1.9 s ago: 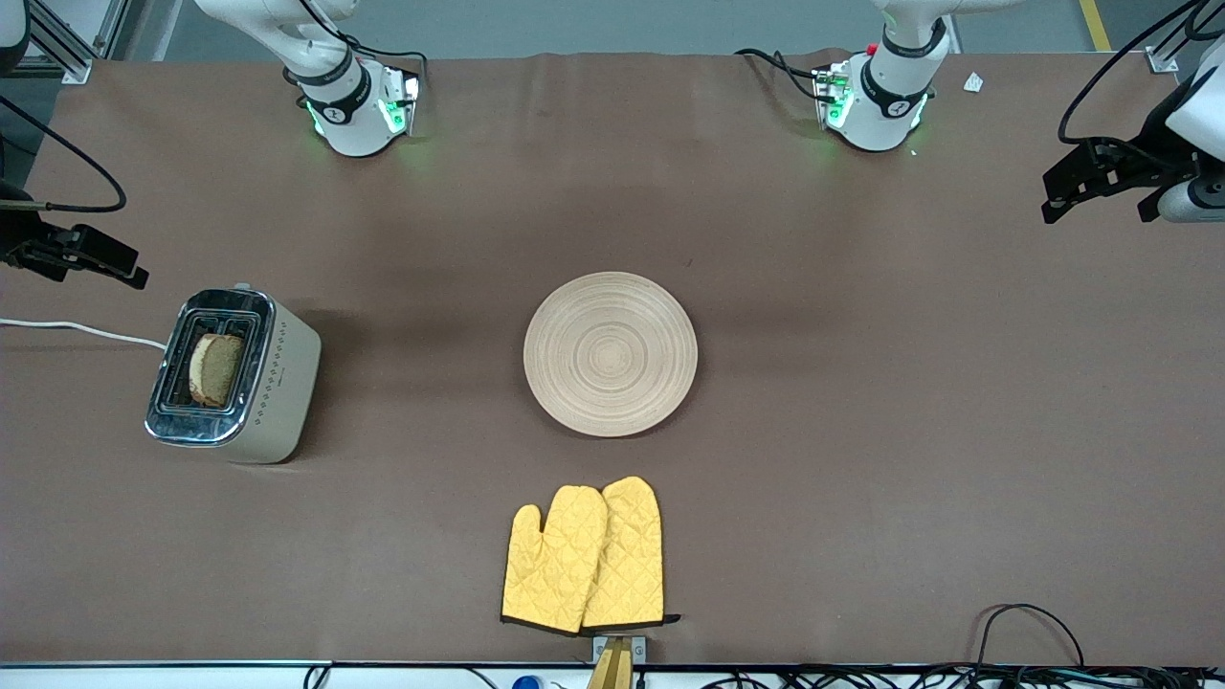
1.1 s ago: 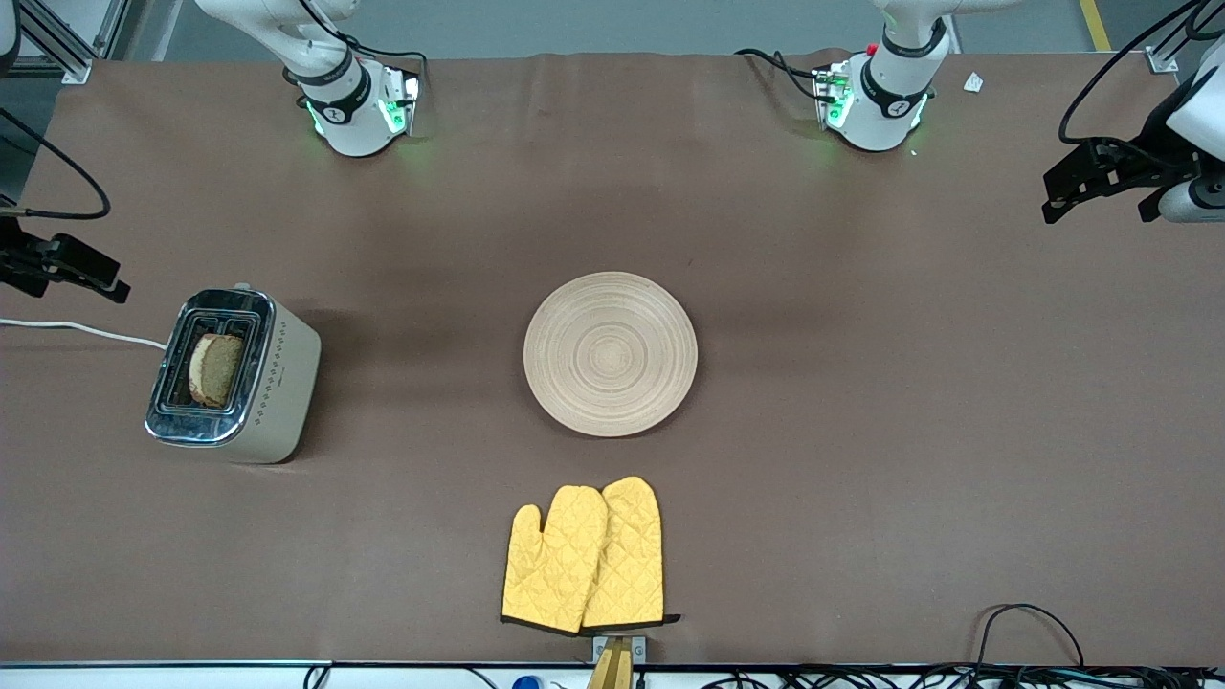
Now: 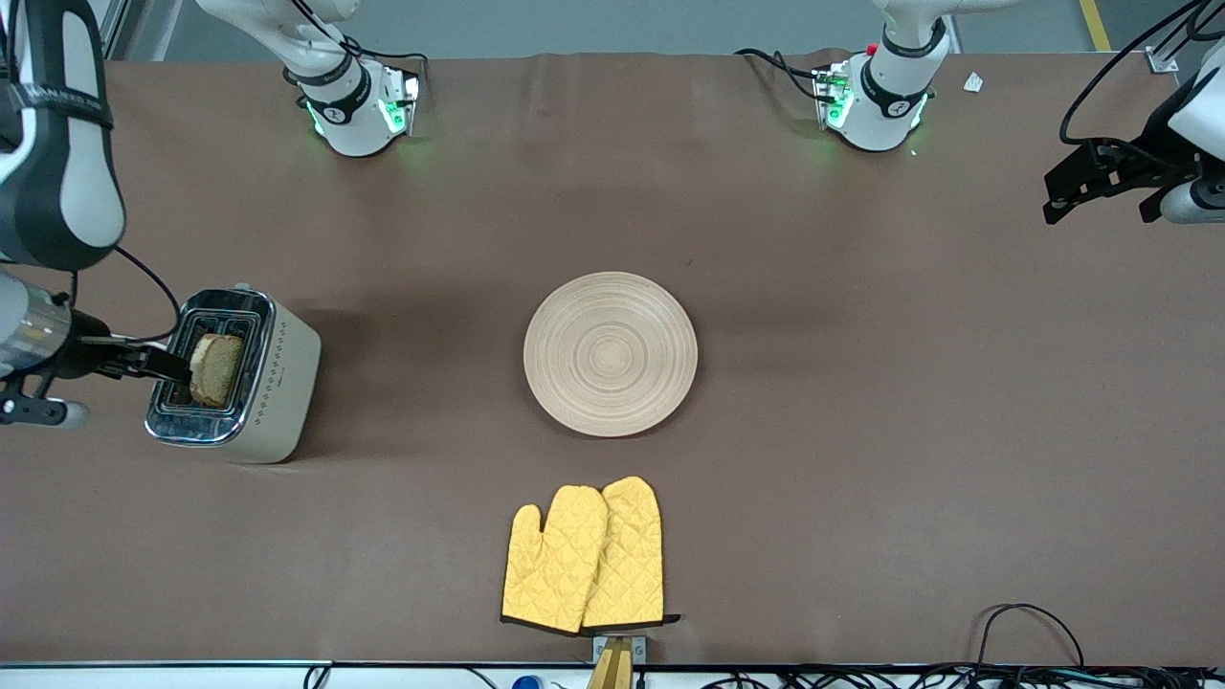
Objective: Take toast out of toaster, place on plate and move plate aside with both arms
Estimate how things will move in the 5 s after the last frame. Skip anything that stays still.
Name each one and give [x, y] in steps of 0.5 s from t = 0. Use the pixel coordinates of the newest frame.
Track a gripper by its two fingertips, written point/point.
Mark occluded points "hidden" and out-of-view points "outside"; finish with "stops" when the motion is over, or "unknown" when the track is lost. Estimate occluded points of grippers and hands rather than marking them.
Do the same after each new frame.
slice of toast: [224, 369] [224, 369] [224, 369] [224, 369] [222, 369] [251, 373] [370, 385] [490, 398] [547, 385] [603, 371] [614, 363]
robot's left gripper: [1050, 217]/[1138, 215] [1050, 217]/[1138, 215] [1050, 217]/[1138, 215] [1050, 217]/[1138, 215] [1051, 217]/[1138, 215] [1051, 217]/[1139, 215] [1051, 217]/[1139, 215] [1050, 218]/[1138, 217] [1044, 226]/[1130, 225] [1035, 237]/[1119, 236] [1034, 239]/[1117, 239]
robot's right gripper: [121, 373]/[184, 379] [174, 373]/[231, 378] [187, 369]/[229, 373] [197, 364]/[217, 366] [201, 366]/[205, 366] [131, 349]/[137, 349] [263, 350]/[269, 350] [467, 377]/[472, 377] [582, 376]/[585, 376] [612, 350]/[615, 350] [583, 351]/[586, 351]

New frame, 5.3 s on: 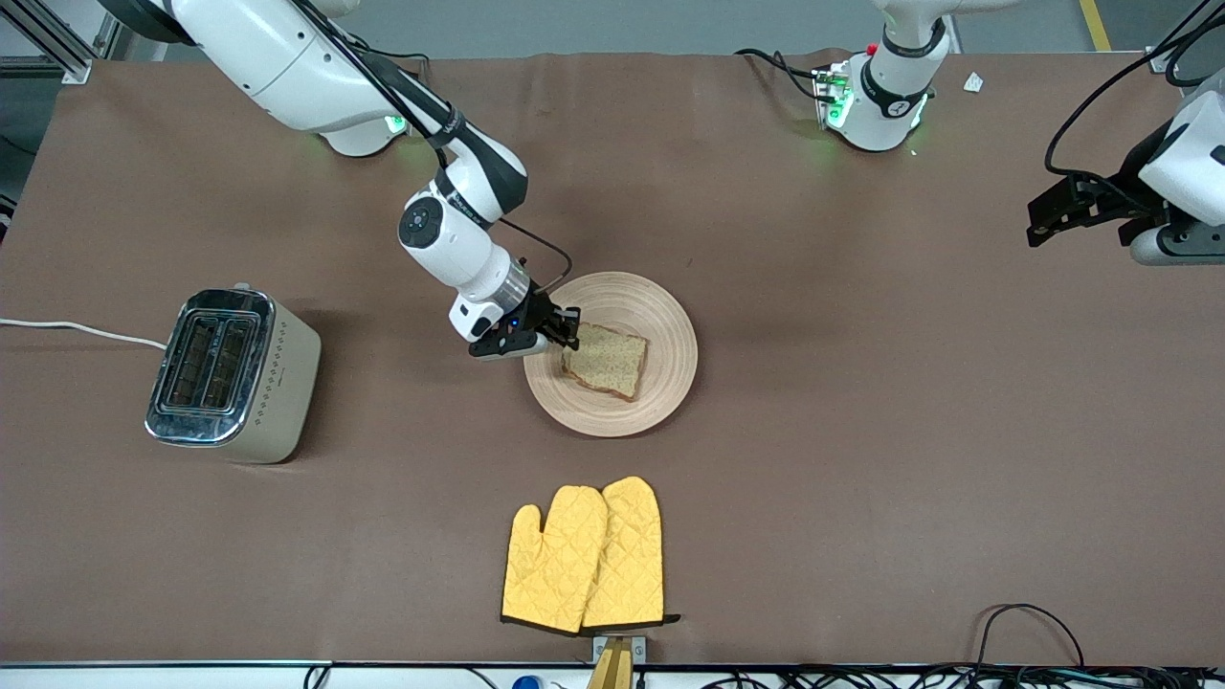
slice of toast: [605, 360] [590, 351] [584, 348] [584, 348] [584, 348] [584, 348] [584, 348] [582, 348] [584, 353] [622, 376] [752, 407]
round wooden plate: [611, 354] [611, 354] [611, 354] [611, 354] [611, 354] [611, 354] [611, 354] [609, 353] [611, 357] [653, 378] [787, 408]
robot's left gripper: [1033, 239]/[1117, 238] [1007, 251]/[1087, 253] [972, 272]/[1044, 276] [921, 311]/[983, 317] [818, 362]/[868, 372] [706, 384]/[737, 395] [682, 367]/[701, 379] [663, 357]/[678, 366] [671, 362]/[674, 363] [714, 382]/[716, 383] [868, 404]/[869, 405]
robot's right gripper: [571, 347]/[575, 346] [556, 341]/[559, 340] [547, 337]/[556, 335] [525, 329]/[562, 322] [494, 318]/[544, 308] [336, 338]/[389, 344] [126, 283]/[188, 292] outside/[57, 245] outside/[75, 265] [23, 245]/[102, 259] [34, 256]/[116, 265]

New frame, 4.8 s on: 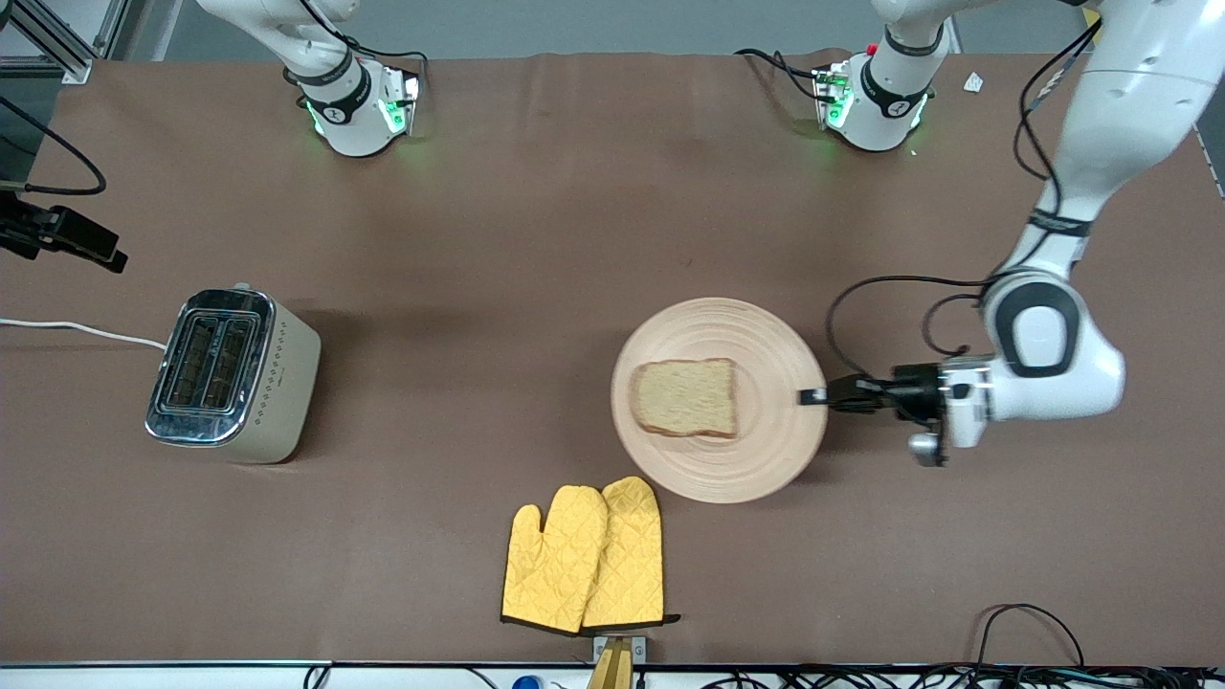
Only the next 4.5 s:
slice of toast: [683, 398] [879, 423] [890, 426] [879, 427] stops
round wooden plate: [720, 400] [911, 421] [921, 423] [909, 424] [903, 425] stops
robot's left gripper: [802, 399]/[803, 400] [983, 404]/[983, 404] [990, 404]/[990, 404] [966, 411]/[965, 411] [994, 416]/[996, 420] [1054, 401]/[1059, 410] [1074, 339]/[1112, 344] [1044, 299]/[1112, 305] [1026, 250]/[1113, 252] [1024, 194]/[1113, 194]

